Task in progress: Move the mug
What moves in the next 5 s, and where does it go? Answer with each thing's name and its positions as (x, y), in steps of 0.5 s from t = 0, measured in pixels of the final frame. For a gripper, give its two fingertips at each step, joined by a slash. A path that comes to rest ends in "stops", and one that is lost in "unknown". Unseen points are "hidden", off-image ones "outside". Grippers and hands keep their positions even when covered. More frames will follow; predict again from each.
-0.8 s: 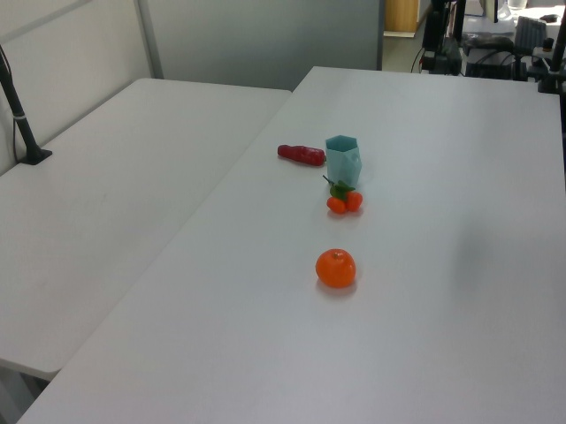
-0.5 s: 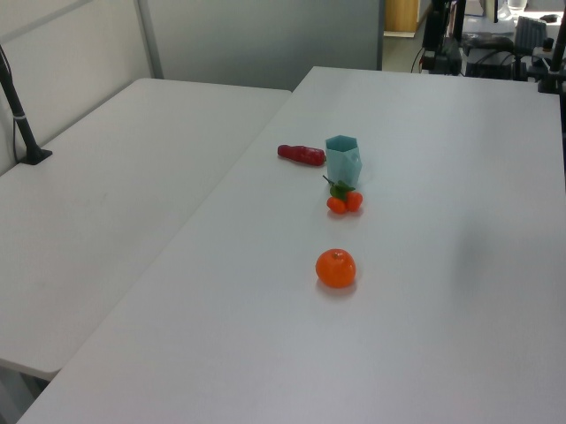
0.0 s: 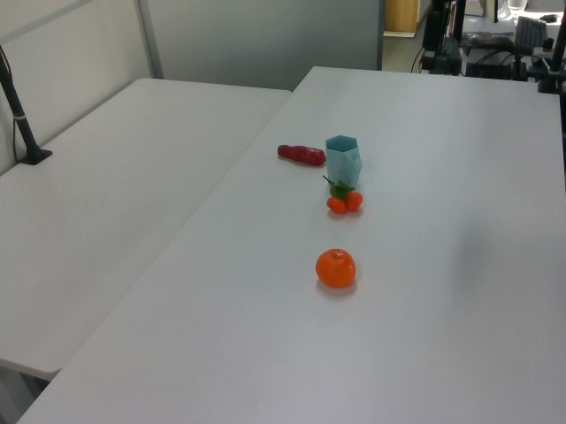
teal hexagonal mug: (343, 162) (343, 162) (343, 162) (343, 162) (343, 162) (343, 162) (342, 161) (339, 159) (337, 157) (336, 144) (350, 111)
gripper: (434, 54)/(427, 69) (435, 56)/(425, 71) (411, 76)/(388, 88) (375, 110)/(349, 122) (363, 142)/(337, 156) (365, 159)/(342, 175) (362, 164)/(349, 172) (363, 166)/(352, 174) (361, 168)/(354, 172) (359, 157)/(352, 161) (373, 118)/(367, 122)

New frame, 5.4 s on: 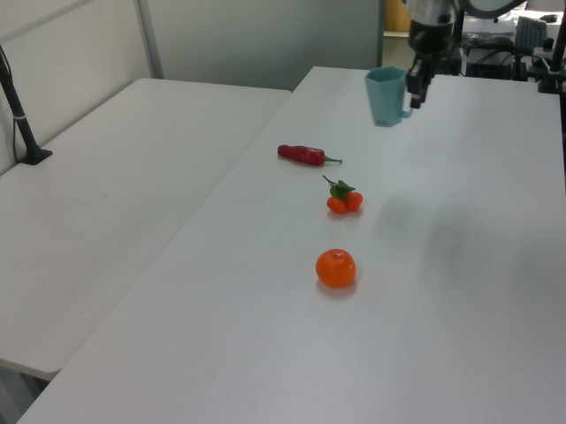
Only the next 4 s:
teal hexagonal mug: (387, 96) (433, 126) (443, 156) (443, 170) (442, 176) stops
gripper: (417, 102)/(413, 107) (466, 126)/(465, 132) (477, 154)/(476, 160) (474, 173)/(474, 179) (468, 178)/(467, 184) (470, 178)/(469, 192) (473, 160)/(469, 182) (466, 80)/(457, 97) (467, 44)/(456, 56)

